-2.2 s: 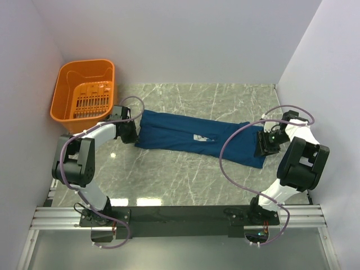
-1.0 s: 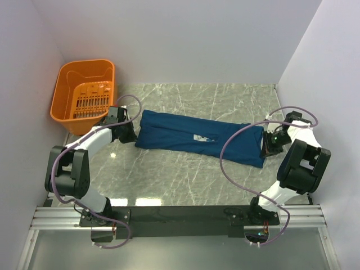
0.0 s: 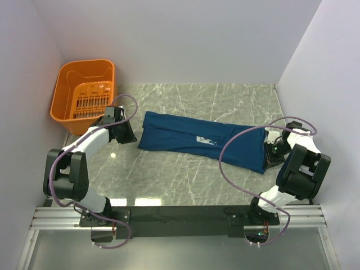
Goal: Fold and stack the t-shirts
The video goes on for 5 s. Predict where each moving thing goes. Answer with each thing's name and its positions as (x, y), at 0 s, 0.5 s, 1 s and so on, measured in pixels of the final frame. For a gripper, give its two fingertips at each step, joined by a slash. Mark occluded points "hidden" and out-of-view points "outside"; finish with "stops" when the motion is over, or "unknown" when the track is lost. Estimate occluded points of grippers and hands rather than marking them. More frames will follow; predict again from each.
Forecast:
robot's left gripper: (134, 141)/(136, 140) (138, 147)/(144, 145) (141, 144)/(141, 144) (137, 142)/(137, 142) (130, 147)/(139, 143) (135, 120)/(146, 118) (162, 116)/(166, 117) (159, 121)/(163, 121) (154, 125)/(158, 125) (148, 131)/(154, 130) (131, 101)/(147, 100)
robot's right gripper: (264, 168)/(264, 168) (263, 168)/(263, 168) (265, 169)/(265, 169) (269, 168)/(269, 168) (269, 165)/(276, 164) (258, 141)/(264, 142) (249, 131)/(249, 131) (244, 138)/(244, 138) (244, 126)/(244, 126) (230, 107)/(232, 106) (192, 140)/(193, 136)

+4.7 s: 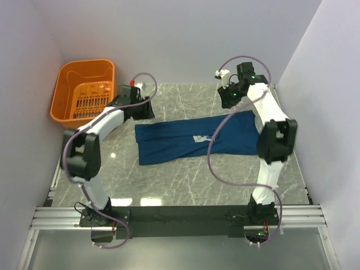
dark blue t-shirt: (201, 136) (201, 136) (201, 136) (202, 141) (203, 146) (204, 148) (203, 147) (202, 144) stops
robot's left gripper: (147, 117)/(155, 116) (111, 110)/(130, 107) (100, 129)/(120, 124) (105, 132)/(124, 127) (129, 134)/(145, 131) (154, 140)/(168, 141) (151, 148)/(165, 150) (149, 144)/(163, 145) (161, 127)/(175, 130) (200, 123)/(206, 124) (206, 125)/(208, 125)
robot's right gripper: (221, 108)/(224, 105) (173, 152)/(173, 149) (165, 154)/(166, 152) (176, 164)/(176, 162) (190, 172)/(190, 167) (234, 140)/(237, 139) (240, 136)/(243, 136) (236, 121)/(239, 120) (228, 104)/(232, 103) (240, 120)/(244, 119) (248, 131)/(252, 131)

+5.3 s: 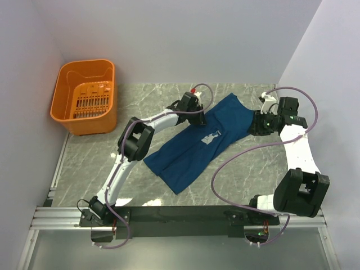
dark blue t-shirt: (202, 142) (186, 141) (178, 141) (177, 141) (177, 140) stops
robot's left gripper: (204, 124)/(205, 124) (184, 120)/(184, 120) (166, 124)/(171, 123) (155, 106)/(165, 106) (143, 126)/(154, 125) (144, 130)/(156, 129) (141, 142)/(153, 140) (139, 165)/(149, 161) (140, 175)/(149, 171) (143, 175)/(143, 175) (147, 175)/(147, 175)
robot's right gripper: (248, 131)/(252, 131) (247, 135)/(251, 136) (231, 135)/(235, 135) (209, 108)/(216, 111) (209, 106)/(213, 109) (213, 101)/(214, 101) (212, 107)/(217, 108) (195, 160)/(201, 159) (191, 159)/(197, 160) (191, 160)/(195, 160) (201, 157)/(201, 157)

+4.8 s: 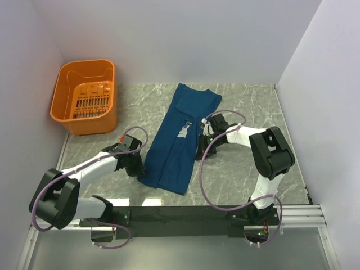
dark blue t-shirt: (179, 138) (180, 138) (181, 138) (183, 138) (184, 138) (184, 139) (184, 139) (184, 139) (185, 140) (192, 144) (195, 145)
robot's left gripper: (145, 174)/(145, 174) (147, 177)/(147, 177) (148, 177)/(148, 177) (146, 176)/(146, 176) (151, 177)/(151, 177) (148, 181)/(153, 176) (143, 165)/(152, 159) (138, 165)/(147, 159) (137, 164)/(146, 158) (146, 166)/(155, 160) (156, 169)/(165, 166)
robot's right gripper: (196, 159)/(196, 159) (199, 156)/(204, 157) (192, 157)/(193, 158) (200, 156)/(200, 156) (205, 157)/(207, 158) (208, 153)/(213, 146) (203, 189)/(196, 177) (197, 192)/(190, 183) (196, 189)/(196, 189) (216, 192)/(216, 192) (228, 192)/(219, 176)

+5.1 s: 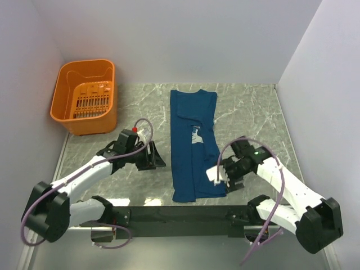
dark blue t-shirt: (195, 145) (195, 145) (195, 145) (195, 145) (195, 142) (195, 135) (195, 129) (194, 125) stops
robot's left gripper: (156, 168)/(165, 165) (159, 189)/(169, 187) (171, 198)/(181, 196) (178, 198)/(180, 198) (181, 198)/(181, 198) (182, 169)/(182, 169) (178, 141)/(178, 141) (177, 129)/(177, 129) (177, 122)/(177, 122) (173, 117)/(179, 110) (162, 129)/(170, 126)
robot's right gripper: (227, 188)/(219, 172) (227, 197)/(219, 184) (226, 197)/(219, 188) (224, 195)/(221, 191) (222, 193)/(222, 193) (217, 174)/(217, 174) (213, 144)/(213, 144) (212, 132)/(212, 132) (212, 125)/(212, 125) (211, 123)/(218, 118) (213, 137)/(218, 134)

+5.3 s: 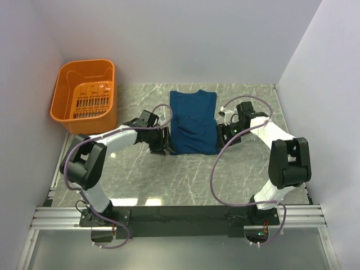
dark blue t-shirt: (194, 123) (194, 123) (194, 129) (194, 132) stops
robot's left gripper: (166, 154)/(175, 151) (171, 149)/(177, 148) (172, 156)/(172, 156) (167, 149)/(171, 148) (168, 129)/(173, 128) (168, 128)/(173, 127) (171, 128)/(176, 128) (174, 129)/(174, 129) (169, 128)/(169, 128) (160, 119)/(166, 119) (167, 136)/(173, 152)
robot's right gripper: (216, 149)/(224, 146) (214, 152)/(219, 151) (221, 154)/(221, 154) (223, 149)/(228, 147) (212, 129)/(217, 127) (211, 129)/(216, 128) (212, 129)/(213, 128) (212, 129)/(212, 129) (213, 127)/(213, 127) (218, 125)/(224, 122) (223, 168)/(218, 156)

